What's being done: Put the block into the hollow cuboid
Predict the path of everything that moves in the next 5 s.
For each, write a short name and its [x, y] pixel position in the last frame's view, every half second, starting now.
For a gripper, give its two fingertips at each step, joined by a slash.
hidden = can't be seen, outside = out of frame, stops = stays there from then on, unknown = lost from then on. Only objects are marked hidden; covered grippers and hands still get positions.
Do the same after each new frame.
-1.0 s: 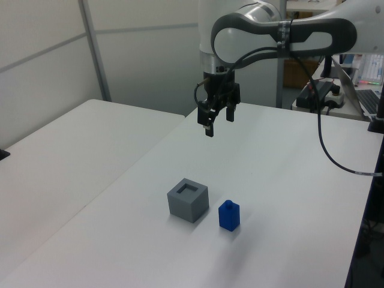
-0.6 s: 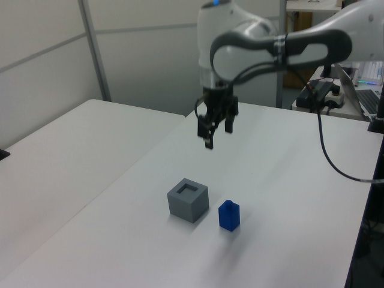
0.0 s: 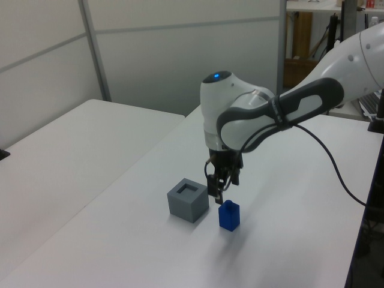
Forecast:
blue block: [229, 216] [229, 216] [228, 214] [213, 186] [193, 174] [188, 180] [188, 182] stops
gripper: [235, 185]/[220, 203] [241, 204]/[228, 221] [234, 208]/[227, 218] [220, 171]/[211, 180] [200, 169]/[190, 178] [195, 175]/[185, 183] [195, 177]/[186, 185] [197, 174]/[183, 185] [203, 148]/[183, 162] [222, 122]/[202, 136] [226, 121]/[206, 135]

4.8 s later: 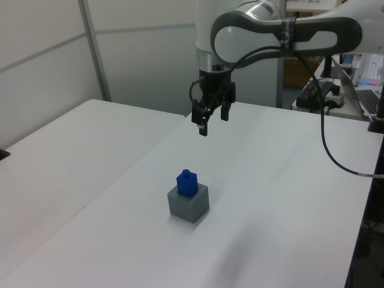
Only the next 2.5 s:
gripper: [224, 121]/[204, 135] [234, 119]/[214, 133] [242, 114]/[223, 128] stops

